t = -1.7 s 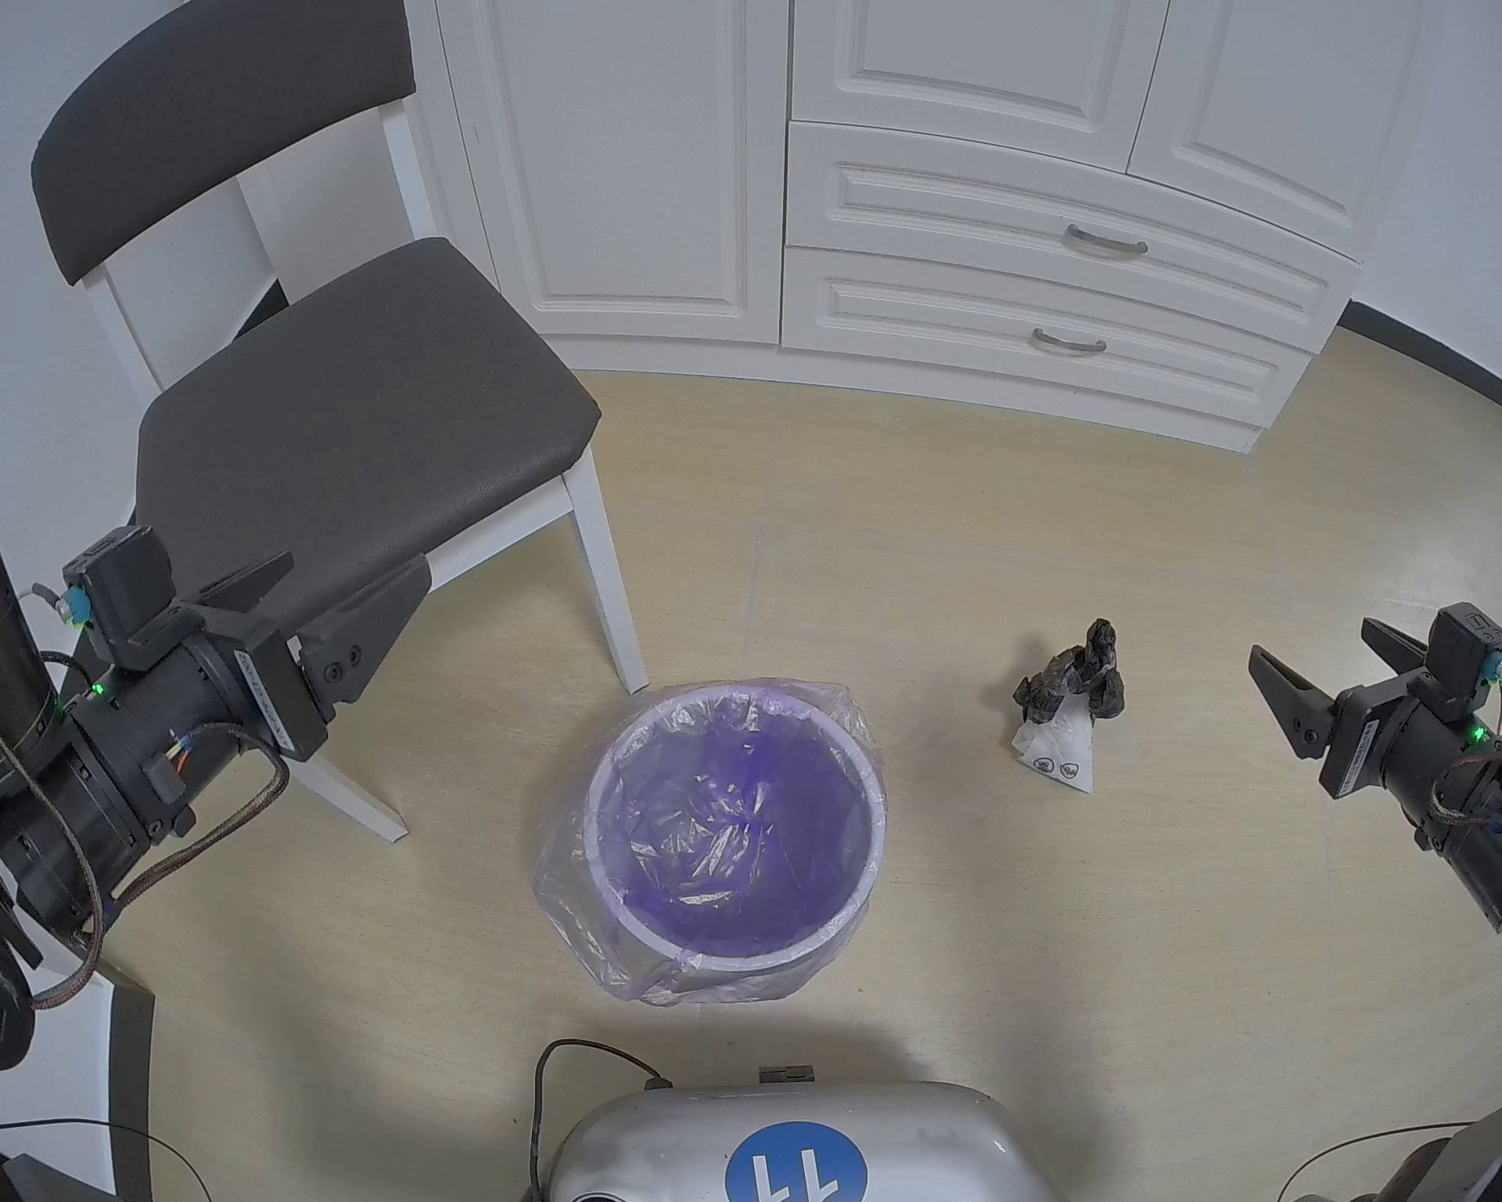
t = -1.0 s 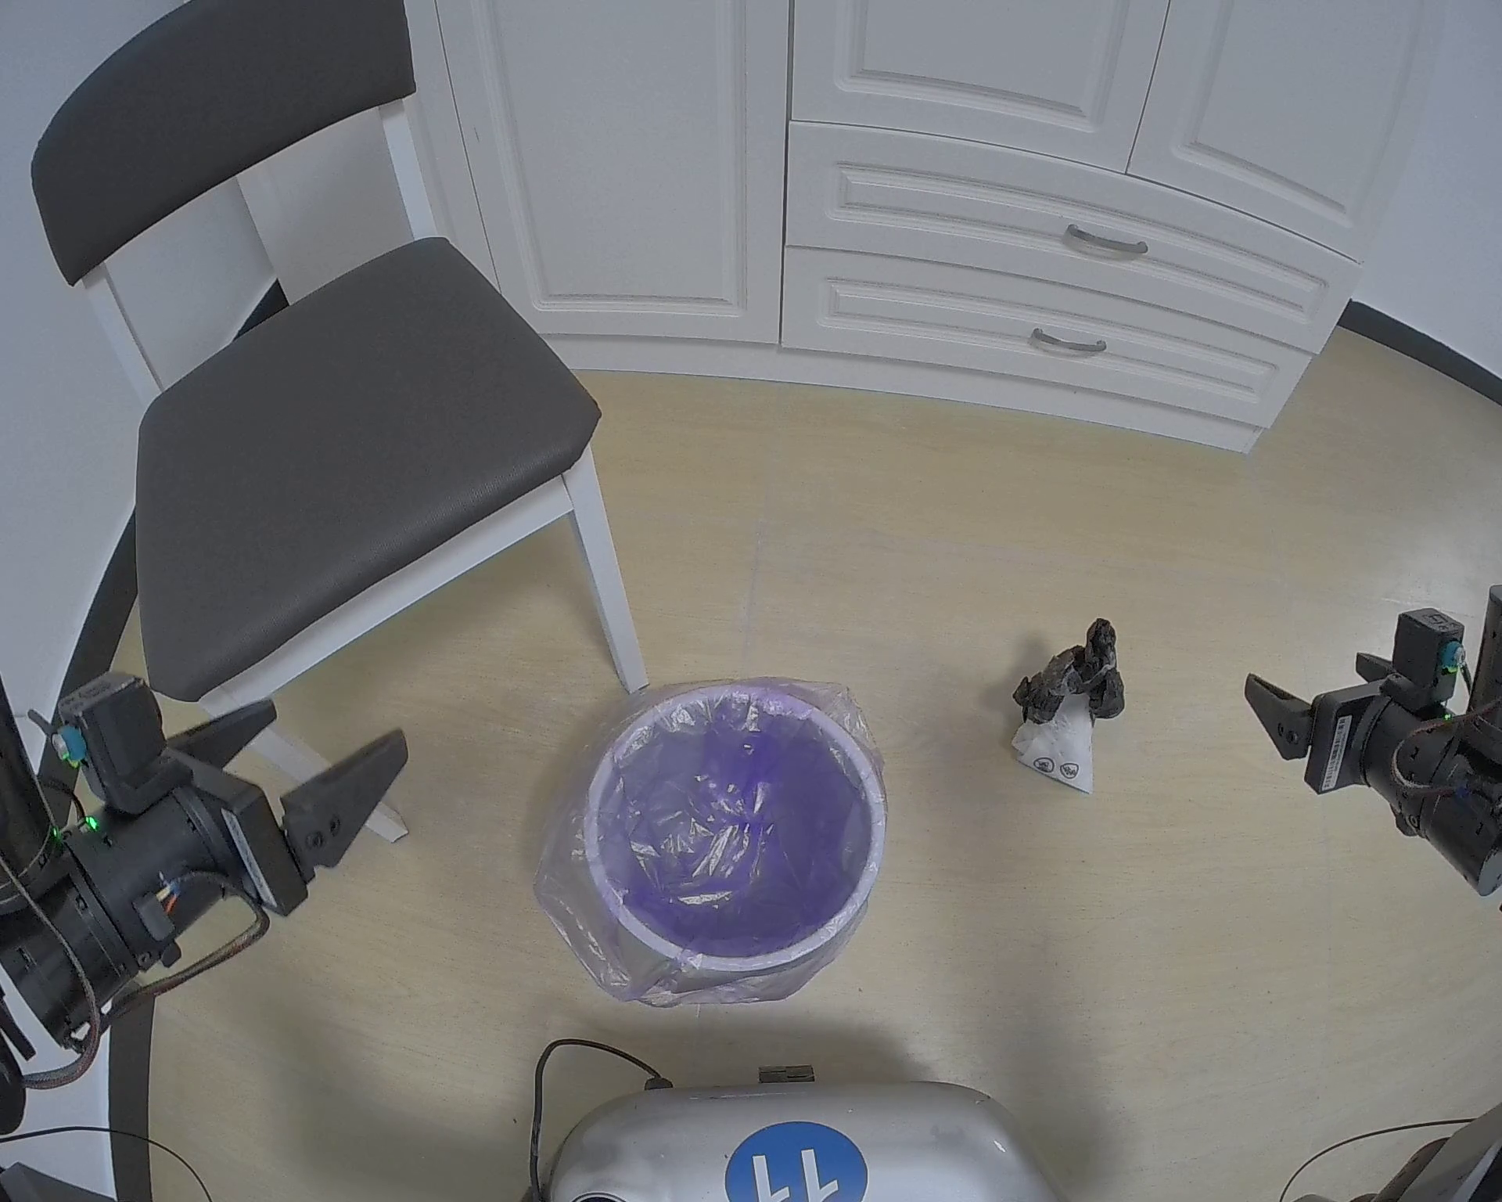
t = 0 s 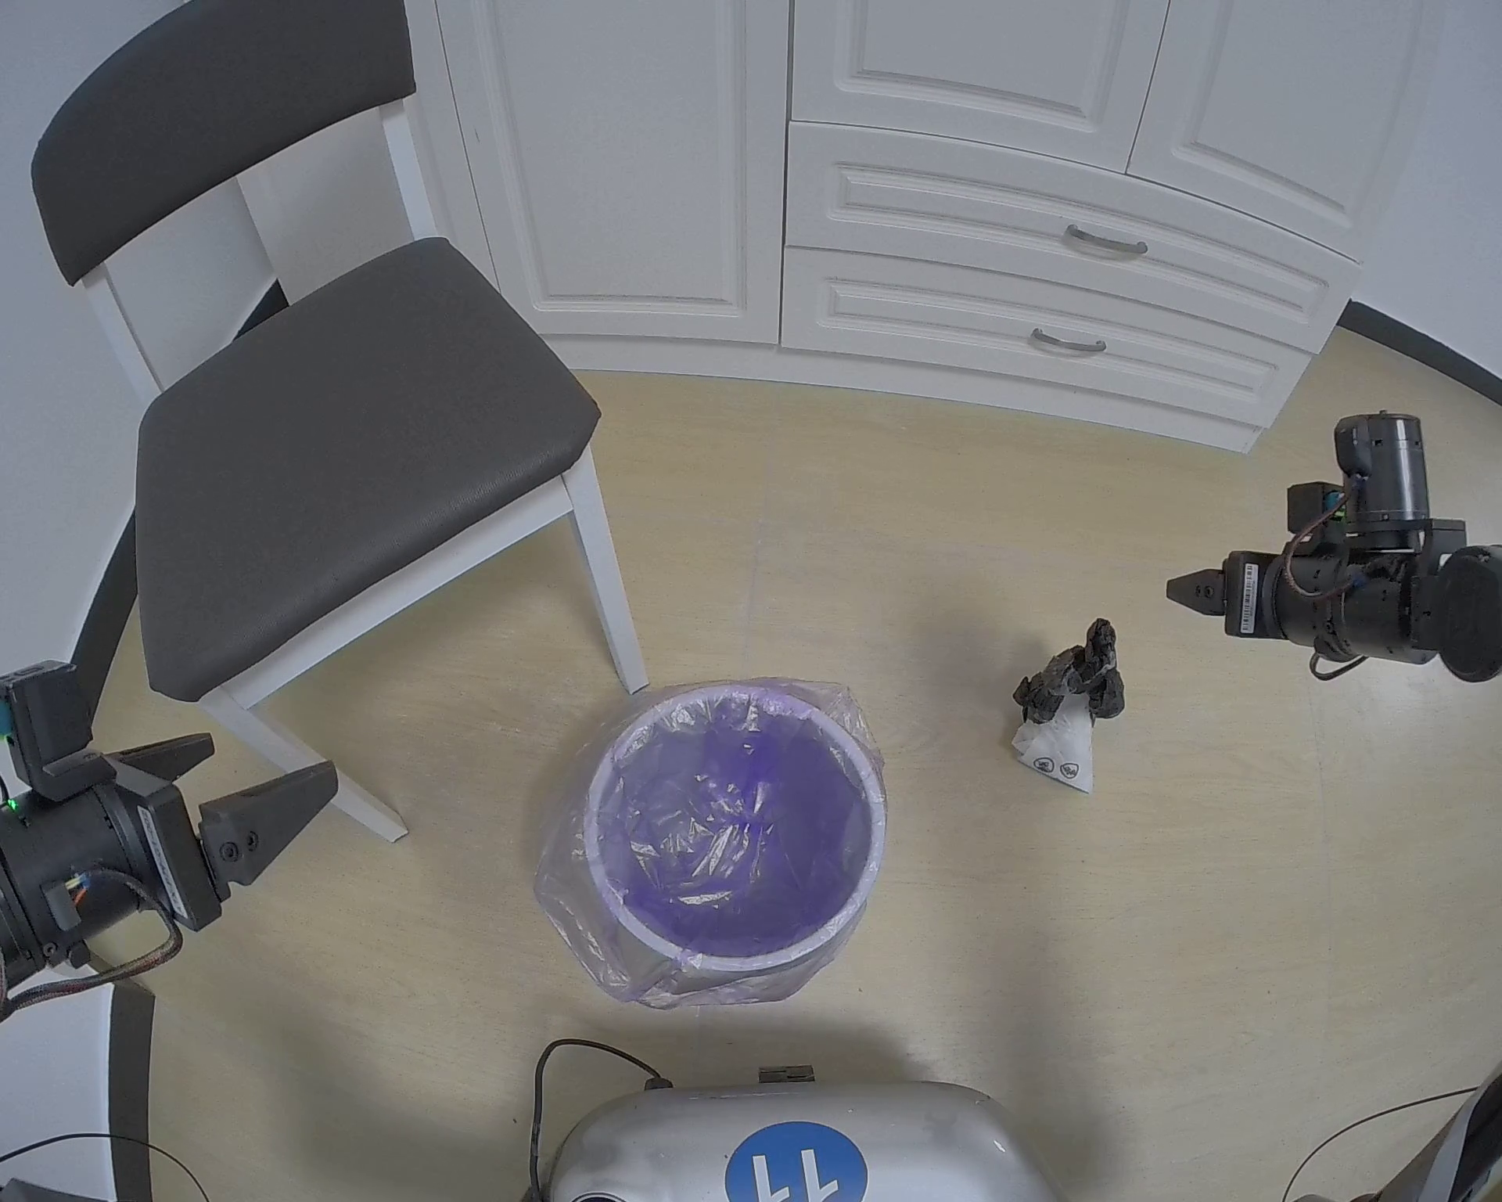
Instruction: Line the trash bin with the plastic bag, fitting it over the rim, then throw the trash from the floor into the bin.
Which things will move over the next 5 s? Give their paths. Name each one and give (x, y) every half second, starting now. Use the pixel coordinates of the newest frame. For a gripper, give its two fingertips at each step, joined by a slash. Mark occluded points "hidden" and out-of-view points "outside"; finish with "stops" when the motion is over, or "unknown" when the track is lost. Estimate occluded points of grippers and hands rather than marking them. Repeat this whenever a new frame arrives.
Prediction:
crumpled black and white trash: (1070, 707) (1070, 707) (1070, 707) (1070, 707) (1070, 707) (1070, 707) (1074, 701) (1073, 703) (1078, 708) (1083, 707) (1093, 669)
robot's left gripper: (209, 743)/(327, 768) (214, 743)/(335, 777) (222, 752)/(344, 784) (223, 748)/(346, 789) (216, 759)/(339, 804) stops
robot's right gripper: (1174, 591)/(1268, 598) (1124, 614)/(1209, 629) (1088, 623)/(1166, 649) (1078, 635)/(1153, 665) (1061, 633)/(1131, 669) (1055, 648)/(1122, 683) (1057, 645)/(1121, 682) (1057, 675)/(1121, 712) (1058, 678)/(1118, 714) (1085, 695)/(1089, 697) (1090, 671)/(1095, 674)

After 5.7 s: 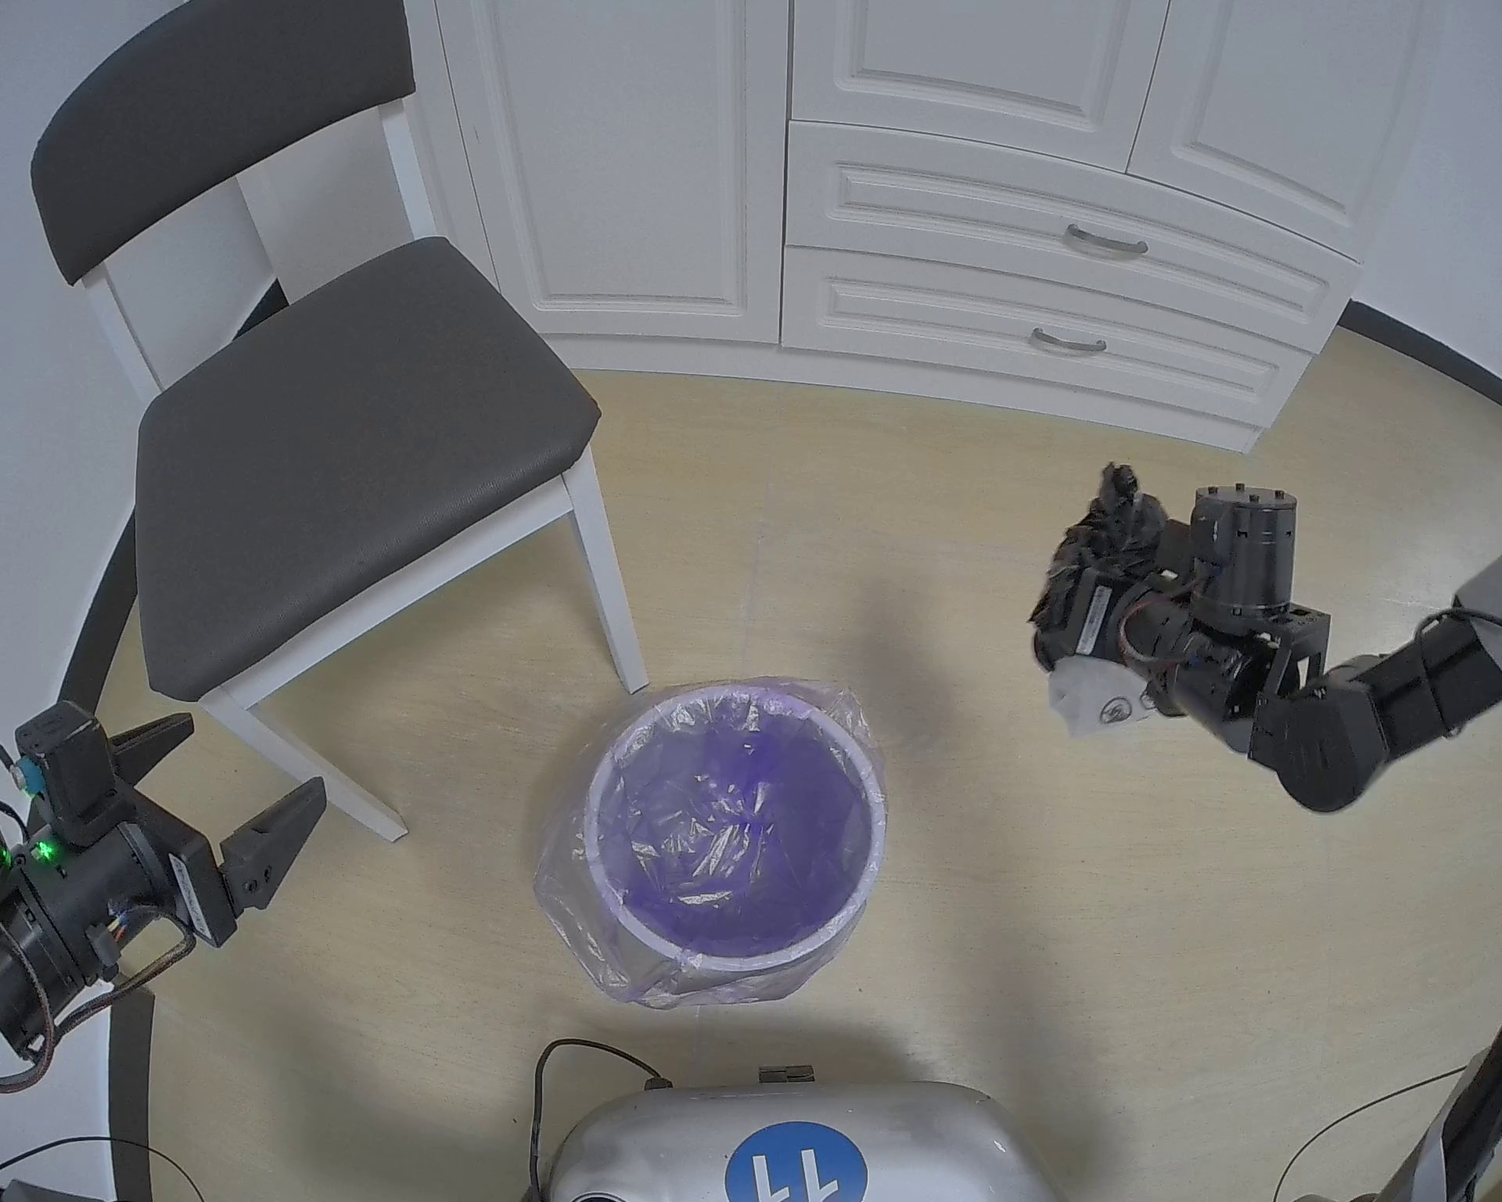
crumpled black and white trash: (1108, 603) (885, 674) (721, 752) (715, 793) (737, 815) (738, 833) (744, 810) (751, 770) (741, 779) (711, 794) (677, 801)
robot's left gripper: (189, 724)/(315, 784) (170, 707)/(296, 769) (166, 698)/(293, 764) (160, 691)/(286, 759) (161, 692)/(288, 760) (165, 696)/(292, 765) (164, 697)/(291, 765) (168, 698)/(296, 770) stops
robot's right gripper: (1081, 594)/(1089, 596) (852, 702)/(862, 701) (671, 769)/(682, 768) (694, 800)/(703, 799) (720, 819)/(728, 818) (726, 844)/(734, 843) (727, 803)/(736, 803) (746, 754)/(753, 755) (737, 763)/(745, 764) (697, 795)/(705, 796) (655, 800)/(664, 800)

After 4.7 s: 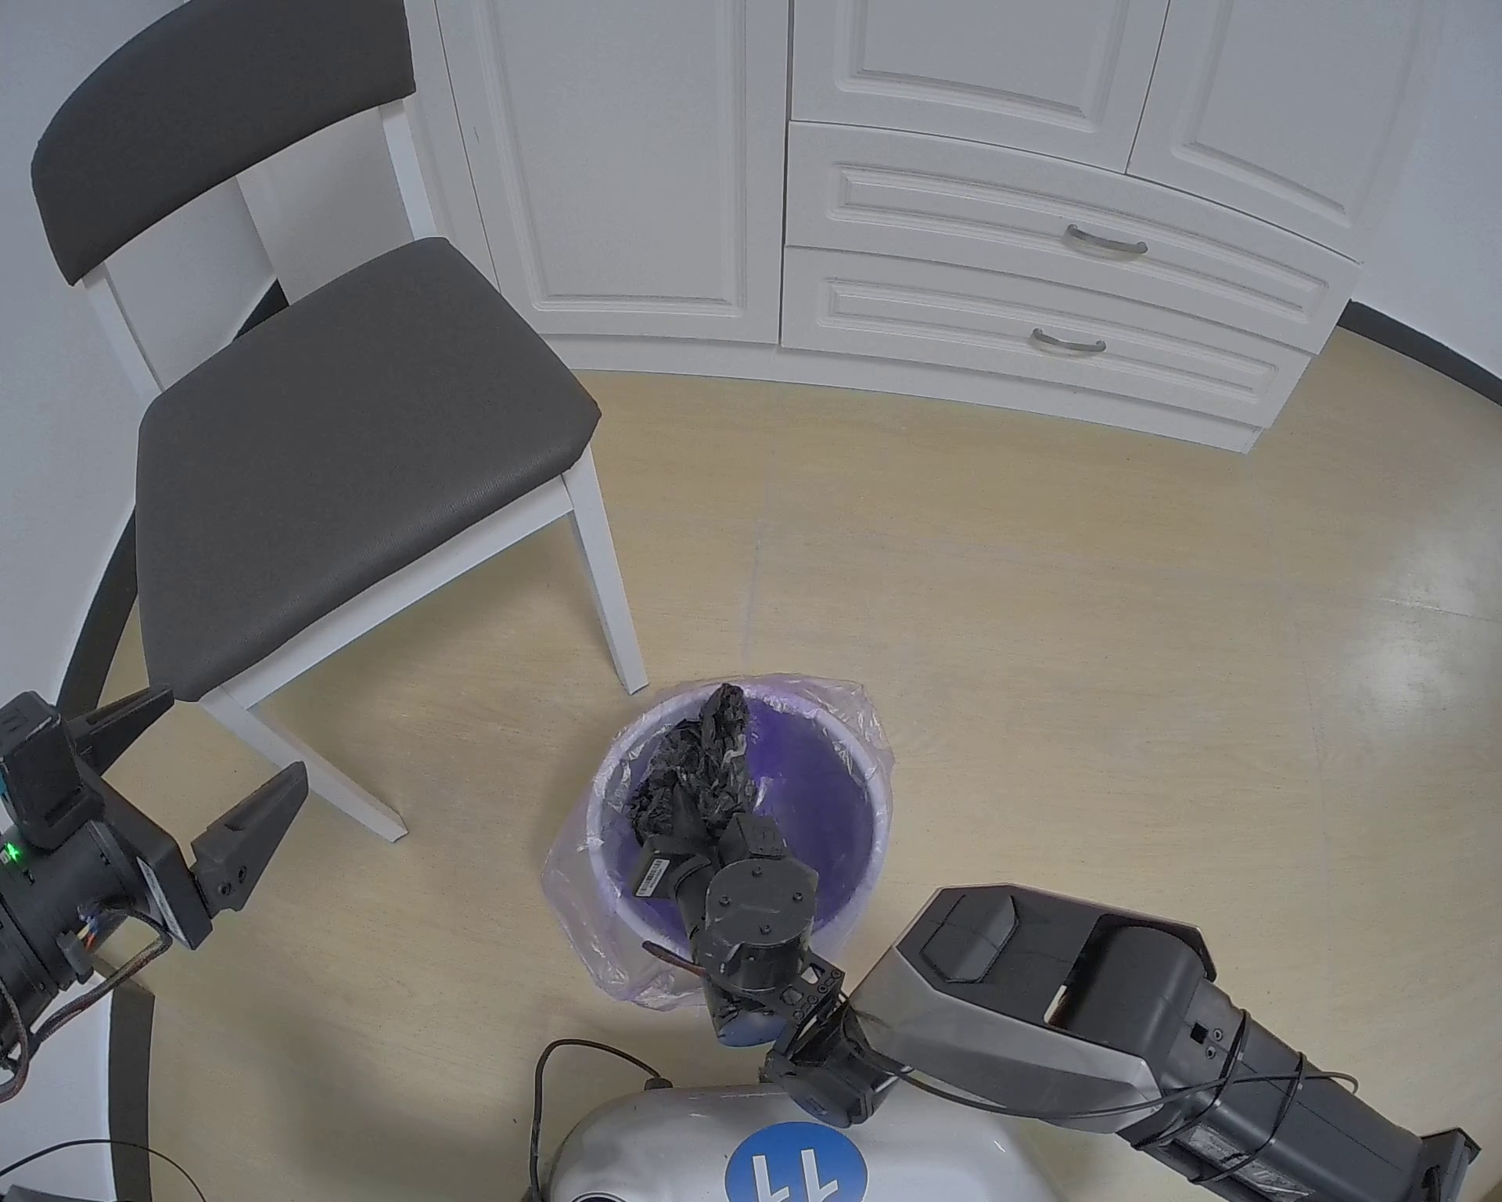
crumpled black and white trash: (697, 794) (664, 805) (739, 784) (751, 794) (737, 794) (731, 801) (726, 810) stops
robot's left gripper: (169, 696)/(297, 769) (175, 698)/(303, 774) (166, 690)/(294, 766) (166, 692)/(294, 768) (166, 693)/(294, 770) (166, 695)/(294, 772) (169, 697)/(298, 779) (170, 698)/(299, 780) (171, 700)/(301, 783) (213, 737)/(345, 833) (295, 805)/(426, 894)
robot's right gripper: (681, 788)/(690, 789) (657, 802)/(666, 802) (729, 785)/(737, 785) (743, 795)/(751, 796) (731, 795)/(740, 795) (722, 801)/(731, 801) (667, 806)/(783, 806) (666, 794)/(783, 794) (702, 718)/(837, 701) (855, 691)/(990, 648) (909, 677)/(1038, 638)

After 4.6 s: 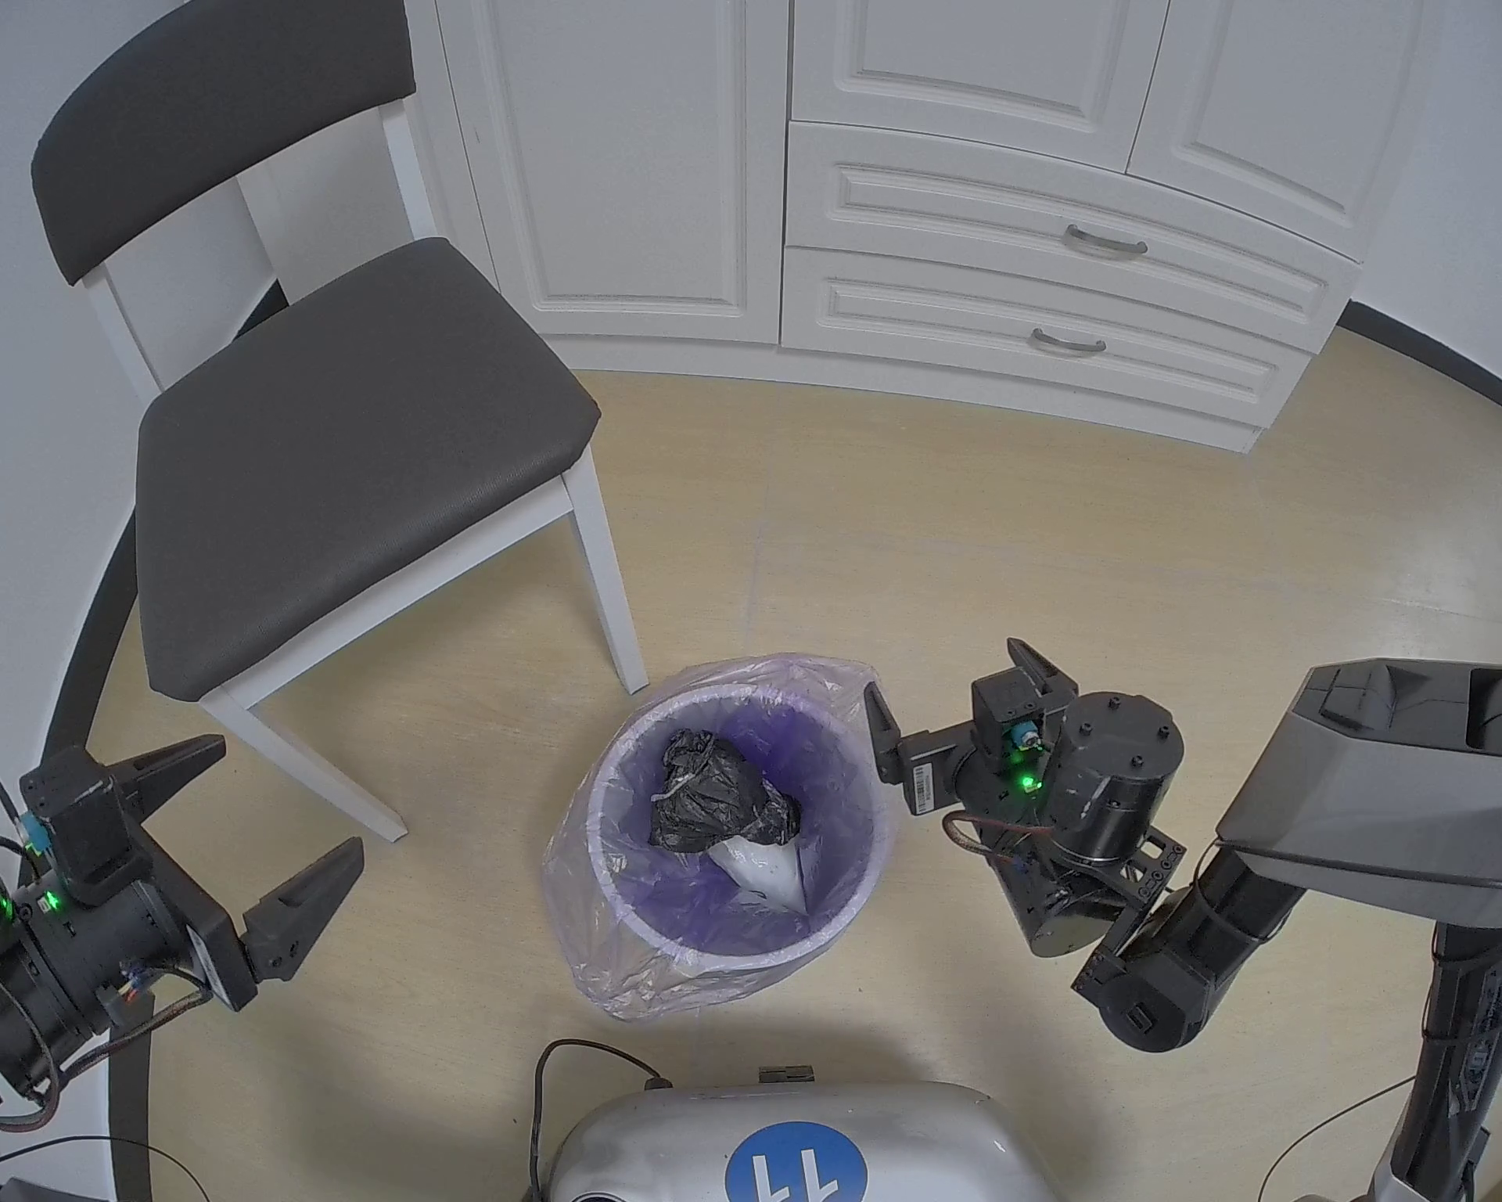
robot's left gripper: (222, 747)/(354, 844) (319, 805)/(449, 888) (419, 823)/(544, 882) (469, 904)/(581, 949) (490, 903)/(595, 931) (488, 899)/(591, 917) (485, 902)/(589, 921) (482, 910)/(584, 927) (480, 917)/(582, 934) (473, 889)/(572, 915) (465, 855)/(564, 879)
robot's right gripper: (877, 689)/(1010, 647) (924, 667)/(1051, 630) (949, 634)/(1071, 611) (847, 664)/(955, 681) (846, 672)/(947, 693) (844, 669)/(942, 694) (853, 699)/(947, 721) (869, 724)/(959, 745) (870, 752)/(961, 770) (886, 731)/(980, 749) (910, 717)/(1010, 727)

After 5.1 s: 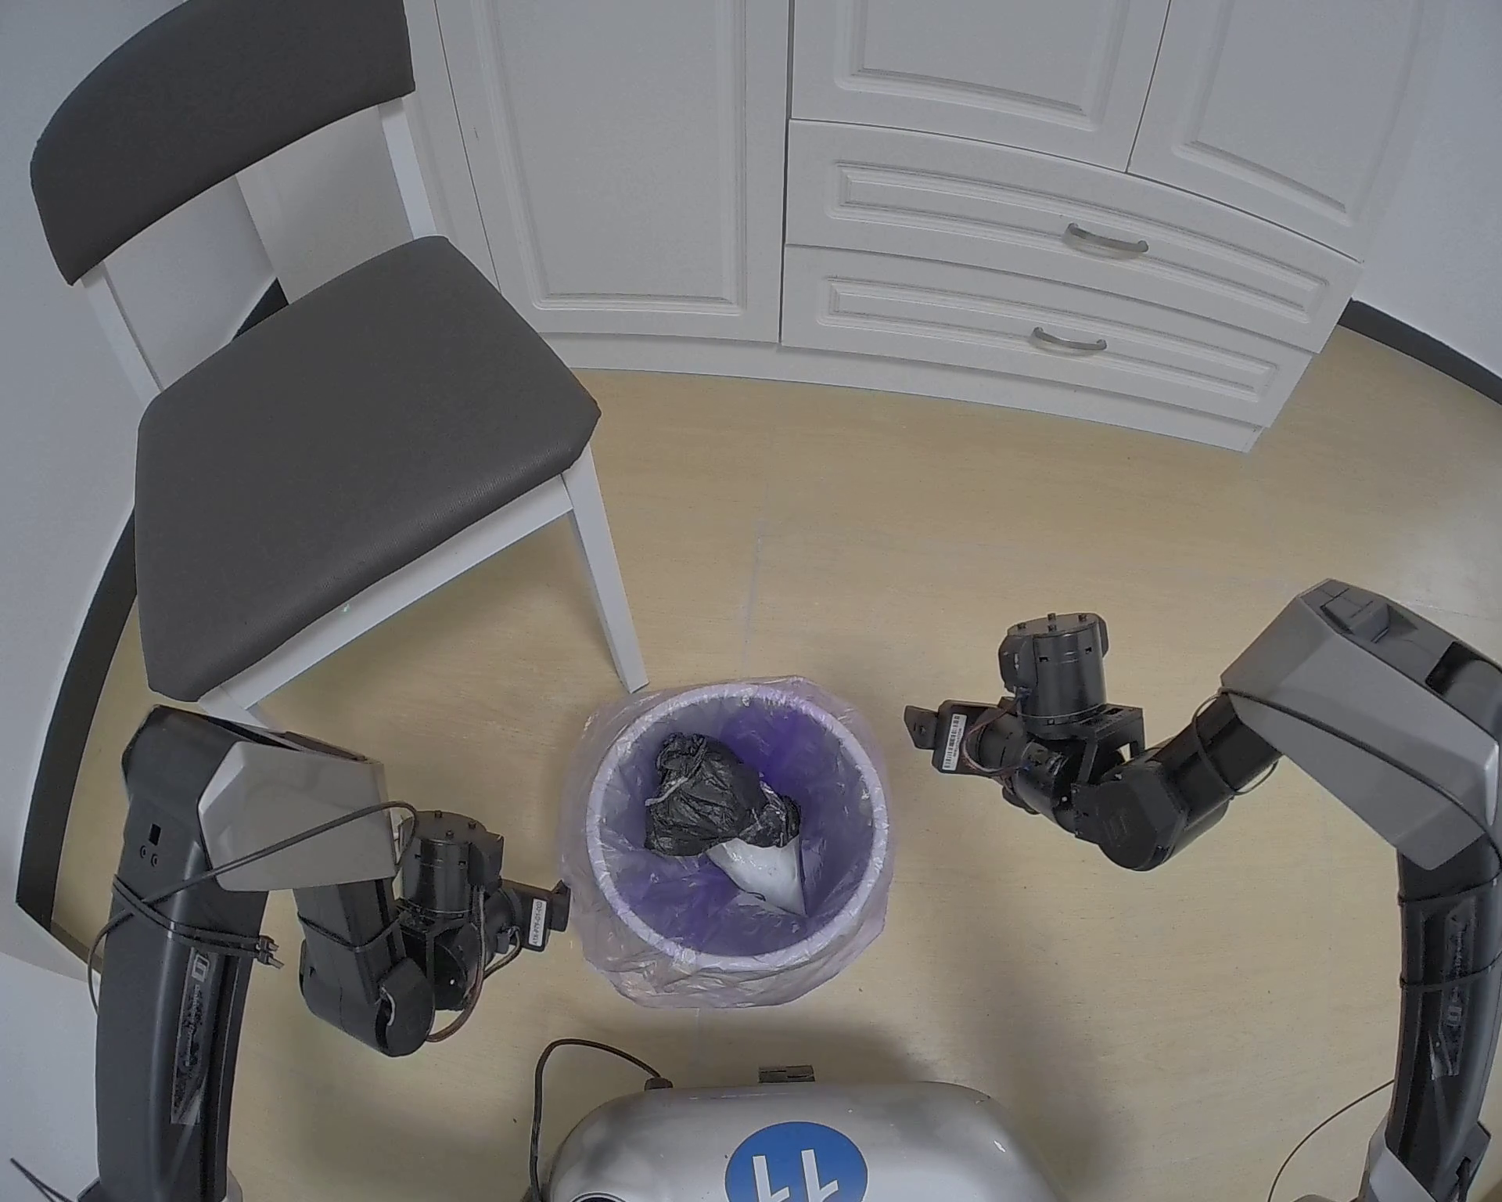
robot's left gripper: (461, 861)/(560, 886) (400, 899)/(507, 932) (359, 866)/(478, 905) (354, 815)/(481, 858) (342, 775)/(473, 822) (270, 707)/(395, 740) (181, 610)/(300, 620) (157, 606)/(275, 612) (13, 613)/(114, 603) outside outside
robot's right gripper: (916, 714)/(1017, 723) (972, 696)/(1081, 689) (1043, 704)/(1155, 682) (1091, 742)/(1202, 712) (1271, 762)/(1369, 744) (1425, 791)/outside outside outside outside outside outside

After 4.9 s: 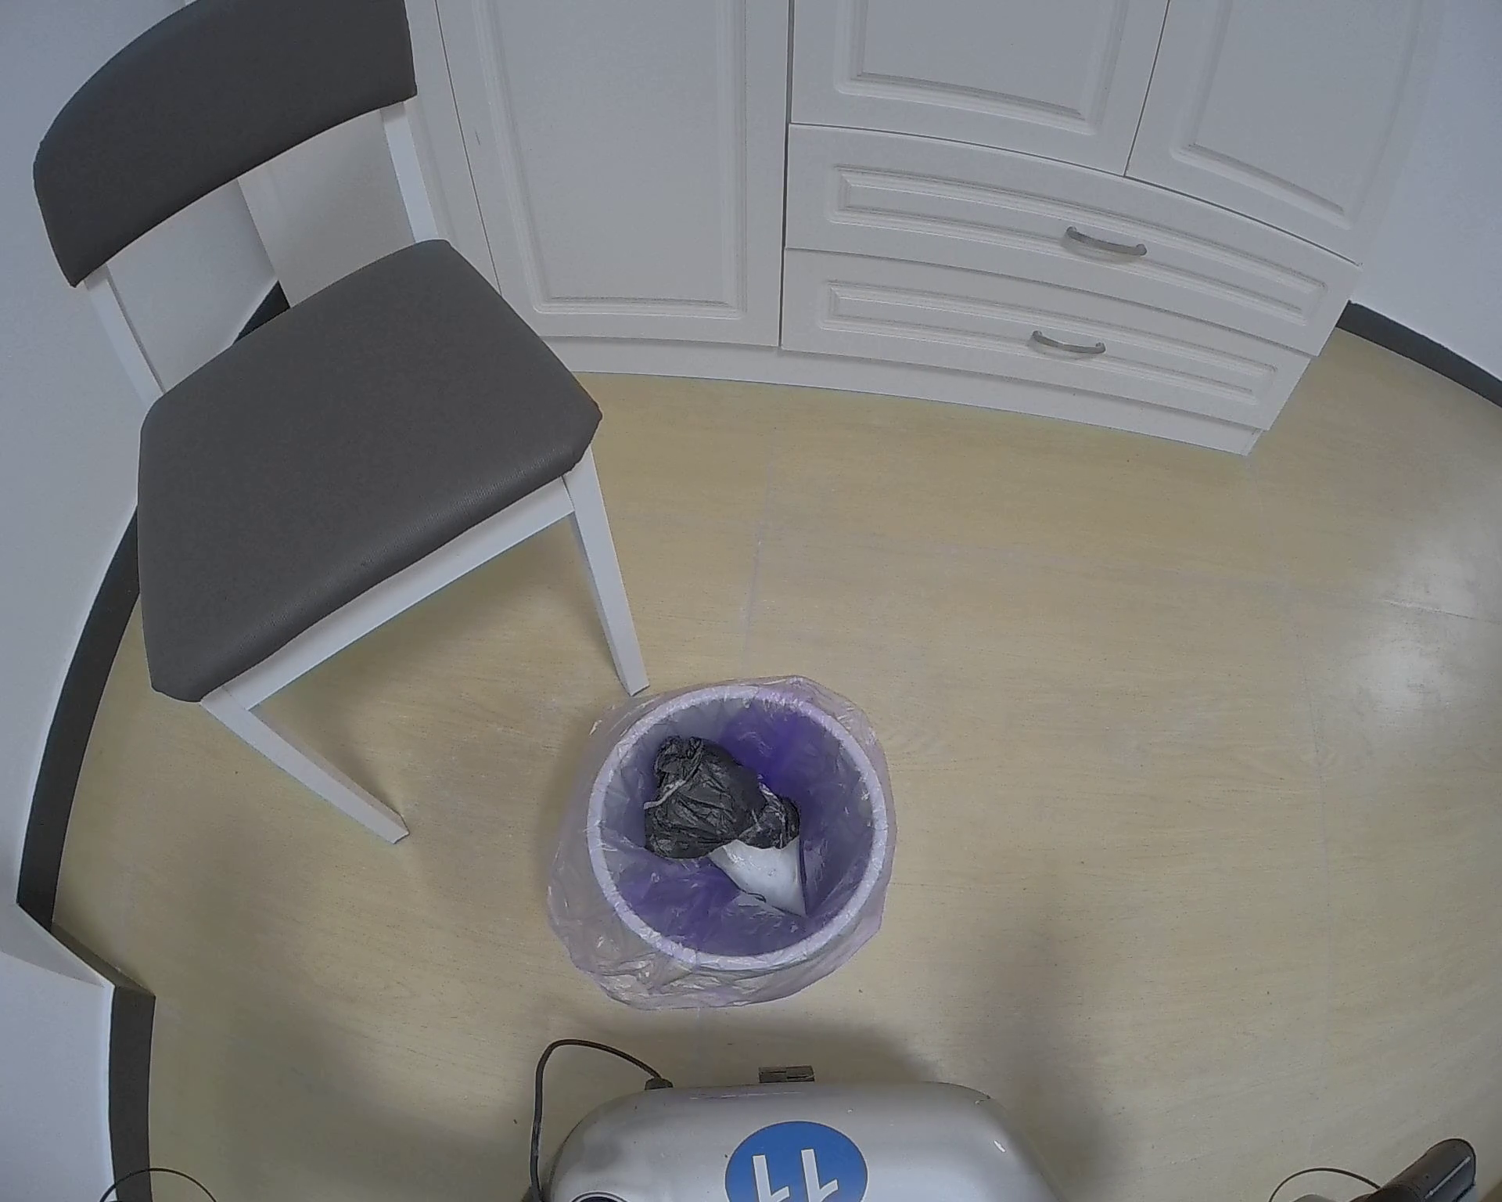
robot's left gripper: outside outside outside outside/(69, 980) (28, 992)/(118, 1017) (47, 997)/(144, 1037) (49, 998)/(147, 1039) (52, 1000)/(151, 1043) (53, 1000)/(152, 1043) (66, 1008)/(173, 1062) (65, 1007)/(171, 1060)
robot's right gripper: outside outside outside (1472, 947)/outside (1430, 990)/outside (1417, 1003)/outside (1403, 1018)/(1493, 947) (1390, 1032)/(1474, 973) stops

